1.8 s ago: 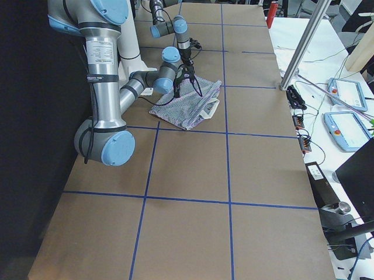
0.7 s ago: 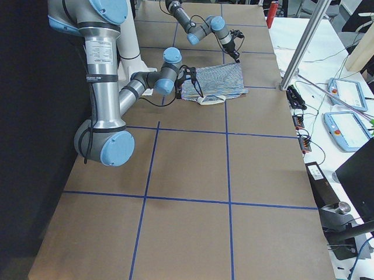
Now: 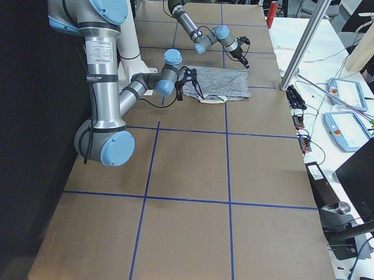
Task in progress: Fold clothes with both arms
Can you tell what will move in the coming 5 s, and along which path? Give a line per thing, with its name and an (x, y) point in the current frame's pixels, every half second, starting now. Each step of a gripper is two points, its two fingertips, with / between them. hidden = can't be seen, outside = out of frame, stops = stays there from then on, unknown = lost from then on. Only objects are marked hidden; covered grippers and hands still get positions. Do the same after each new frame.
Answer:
robot's left gripper: (247, 67)/(248, 68) (246, 63)/(250, 67) (238, 60)/(242, 64) (230, 48)/(232, 54) (229, 44)/(230, 49) (229, 43)/(231, 48) stops
robot's right gripper: (181, 87)/(181, 100) (183, 90)/(183, 103) (186, 88)/(186, 98) (187, 81)/(188, 90) (185, 80)/(187, 88) (184, 86)/(187, 93) (185, 88)/(188, 95) (187, 95)/(191, 101) (191, 92)/(195, 99) (195, 81)/(199, 89) (189, 83)/(191, 90)

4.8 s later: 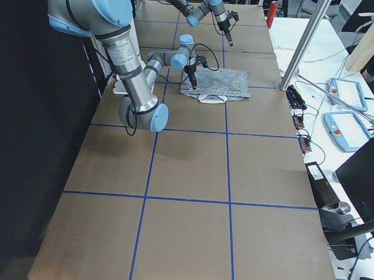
robot's right gripper: (191, 82)/(194, 89) (187, 85)/(188, 93) (184, 86)/(185, 92) (183, 90)/(183, 90) (183, 90)/(183, 90) (179, 92)/(179, 92) (182, 89)/(181, 96) (192, 86)/(193, 95) (198, 88)/(199, 96) (197, 91)/(199, 99) (197, 93)/(199, 100)

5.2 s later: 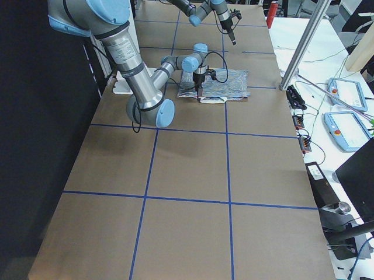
robot's left gripper: (233, 40)/(235, 45) (233, 40)/(235, 45) (233, 40)/(235, 45) (233, 40)/(235, 45) (233, 40)/(235, 45) (233, 40)/(235, 45) (232, 40)/(235, 45) (233, 40)/(235, 45) (227, 43)/(230, 47) (202, 55)/(207, 58) (188, 63)/(194, 69)
robot's right gripper: (196, 93)/(199, 100) (198, 97)/(201, 104) (203, 103)/(207, 111) (213, 93)/(217, 100) (219, 88)/(223, 95) (218, 93)/(222, 99) (221, 100)/(226, 105) (228, 104)/(234, 111) (225, 88)/(230, 96) (213, 79)/(215, 89) (209, 74)/(208, 85)

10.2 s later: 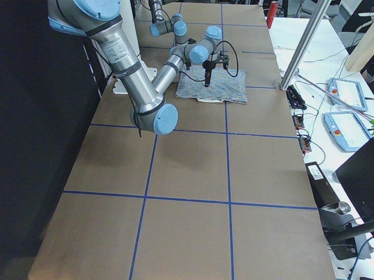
robot's right gripper: (207, 76)/(206, 87) (207, 76)/(206, 86) (207, 76)/(206, 86) (204, 76)/(203, 87) (193, 74)/(188, 83) (189, 77)/(180, 84) (189, 84)/(179, 90) (187, 86)/(177, 91) (185, 88)/(179, 91) (184, 88)/(179, 91) (182, 88)/(182, 89)

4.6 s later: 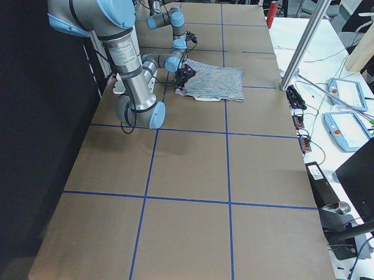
striped shirt with white collar: (209, 81) (209, 81) (207, 81) (205, 80) (208, 80) (211, 80) (214, 81) (217, 81) (219, 82) stops
robot's left gripper: (184, 63)/(185, 64) (184, 63)/(185, 64) (184, 62)/(184, 63) (178, 62)/(178, 62) (178, 61)/(179, 61) (189, 57)/(189, 57) (199, 59)/(199, 59) (210, 60)/(210, 61) (233, 57)/(234, 58) (231, 50)/(237, 54) (228, 40)/(233, 44)
robot's right gripper: (183, 89)/(181, 90) (182, 88)/(182, 88) (181, 86)/(180, 86) (177, 86)/(177, 86) (183, 82)/(183, 83) (194, 80)/(194, 80) (205, 77)/(204, 77) (215, 78)/(215, 79) (237, 80)/(233, 84) (245, 76)/(237, 85) (231, 74)/(228, 83)

